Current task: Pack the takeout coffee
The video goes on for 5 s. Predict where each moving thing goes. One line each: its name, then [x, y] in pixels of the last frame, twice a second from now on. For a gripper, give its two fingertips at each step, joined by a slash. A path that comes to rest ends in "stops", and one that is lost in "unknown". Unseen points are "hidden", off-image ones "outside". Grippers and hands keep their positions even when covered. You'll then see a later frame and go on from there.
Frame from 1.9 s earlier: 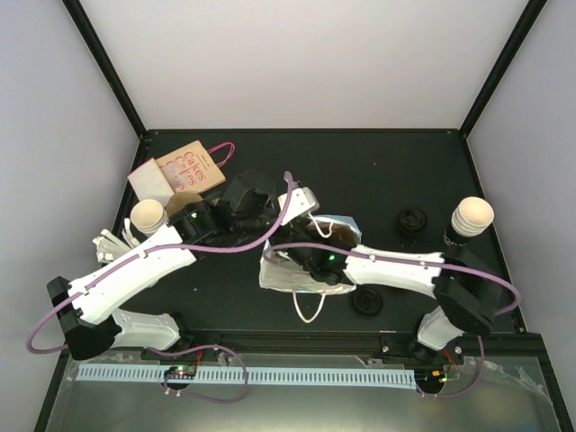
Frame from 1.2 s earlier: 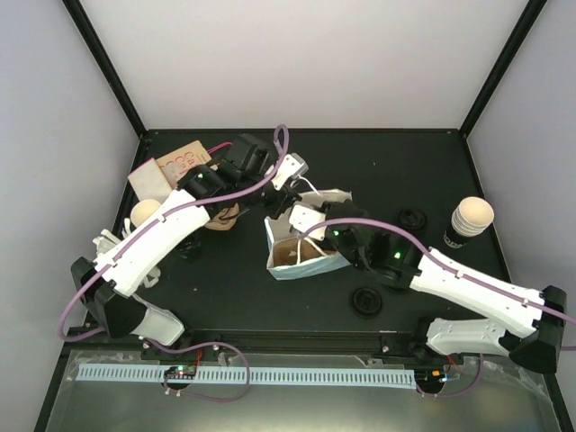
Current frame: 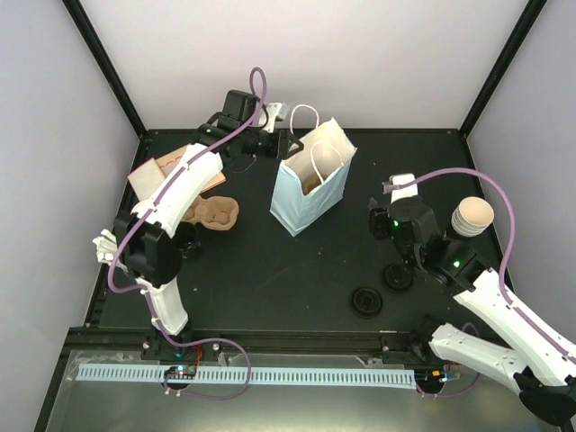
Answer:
left gripper: [301, 149]/[302, 145] [292, 149]/[294, 141] [248, 191]/[253, 174] [245, 211]/[247, 195] [243, 225]/[245, 209] [243, 226]/[246, 210] stops
right gripper: [373, 237]/[372, 214] [357, 234]/[357, 212] [355, 238]/[355, 217] [349, 233]/[349, 212] [349, 229]/[349, 207] [391, 220]/[397, 205] [450, 212]/[463, 208] [453, 212]/[466, 211] stops

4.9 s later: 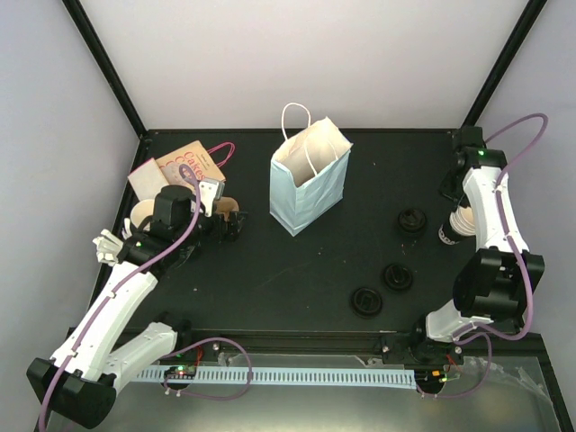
stack of black paper cups: [460, 224] [462, 223] [459, 227] [456, 229] [454, 230] [452, 230] [451, 231] [451, 233] [450, 234] [451, 236] [454, 238]
black paper cup: [465, 220] [466, 220] [464, 223] [462, 223] [459, 223] [458, 223] [457, 224] [456, 225] [456, 226] [456, 227] [460, 224]
right gripper: [455, 211]/[465, 210] [455, 208]/[465, 208] [452, 210]/[462, 210] [448, 210]/[459, 210] [446, 208]/[457, 209] [445, 208]/[456, 209] [444, 209]/[455, 210] [442, 211]/[453, 211] [441, 213]/[452, 213] [441, 215]/[452, 215] [447, 210]/[459, 208]

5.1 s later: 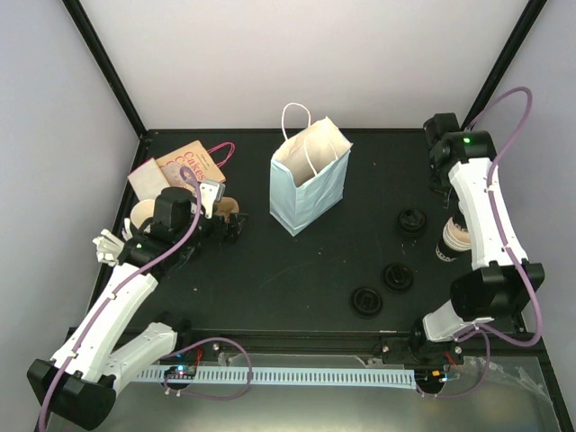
black paper cup: [462, 223] [429, 203] [366, 208] [338, 230] [331, 235] stops
right gripper: [449, 208]/[462, 205] [423, 204]/[431, 190] [362, 219]/[370, 199] [324, 244]/[345, 228] [317, 251]/[341, 233] [319, 251]/[342, 232] [331, 248]/[345, 231] [334, 273]/[352, 271] [342, 287]/[363, 286] [349, 301]/[375, 301] [351, 303]/[378, 306]

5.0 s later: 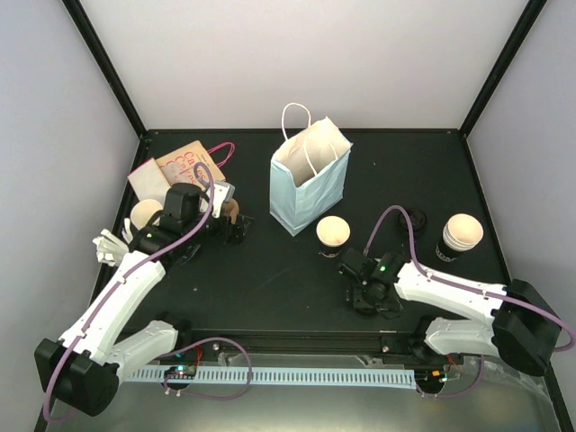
black plastic lid: [366, 301] [365, 301] [363, 300] [354, 269] [345, 235] [337, 231] [335, 231] [332, 230] stops
right gripper: [351, 303]/[378, 306] [350, 303]/[377, 305] [349, 302]/[375, 303] [340, 276]/[365, 270] [331, 248]/[353, 231] [326, 244]/[346, 226] [323, 243]/[344, 228] [320, 242]/[342, 229] stops

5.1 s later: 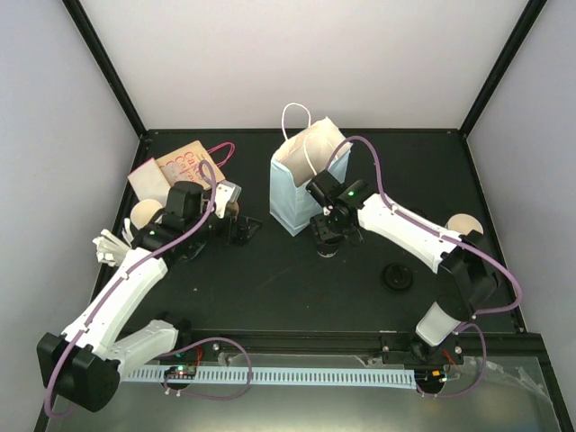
black paper cup: [328, 238] [321, 250] [314, 258] [310, 260] stops
black plastic lid: [329, 232] [324, 243] [315, 251] [311, 254] stops
left gripper: [256, 237]/[263, 222] [282, 249]/[291, 240] [284, 247]/[287, 236] [285, 248]/[287, 238] [287, 250]/[289, 240] [290, 251]/[291, 240] [291, 251]/[292, 240] [291, 252]/[292, 242] [290, 259]/[291, 248] [290, 266]/[291, 255] [290, 265]/[291, 254]
right gripper: [316, 241]/[341, 233] [311, 250]/[336, 244] [303, 258]/[327, 254] [299, 261]/[323, 256] stops

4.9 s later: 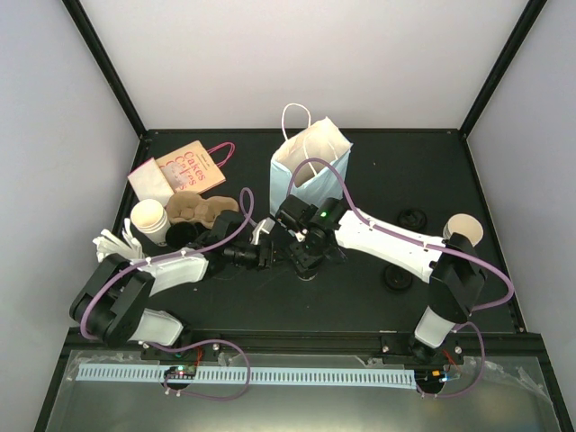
light blue paper bag: [310, 176] [310, 176] [310, 176] [310, 176] [310, 176] [310, 176] [310, 176] [309, 176] [306, 185] [302, 209] [298, 216]
black paper cup: [308, 261] [308, 261] [308, 261] [313, 253] [337, 222] [361, 194] [370, 175] [377, 159] [367, 155] [351, 165] [327, 190]
black plastic lid: [308, 255] [308, 255] [308, 255] [314, 247] hidden hidden hidden [385, 159] [378, 156] [364, 166] [340, 190]
left gripper: [290, 266]/[291, 255] [290, 264]/[291, 254] [282, 256]/[285, 246] [266, 232]/[271, 219] [272, 198]/[277, 185] [279, 169]/[285, 156] [283, 162]/[290, 152] [285, 158]/[292, 151] [278, 168]/[283, 164] [273, 195]/[278, 190] [273, 204]/[278, 200]
right gripper: [296, 262]/[320, 257] [296, 262]/[320, 257] [296, 262]/[320, 257] [301, 256]/[326, 249] [325, 235]/[347, 223] [350, 214]/[368, 196] [363, 195]/[377, 169] [373, 177]/[384, 145] [366, 173]/[378, 141] [354, 183]/[367, 151] [333, 206]/[345, 175]

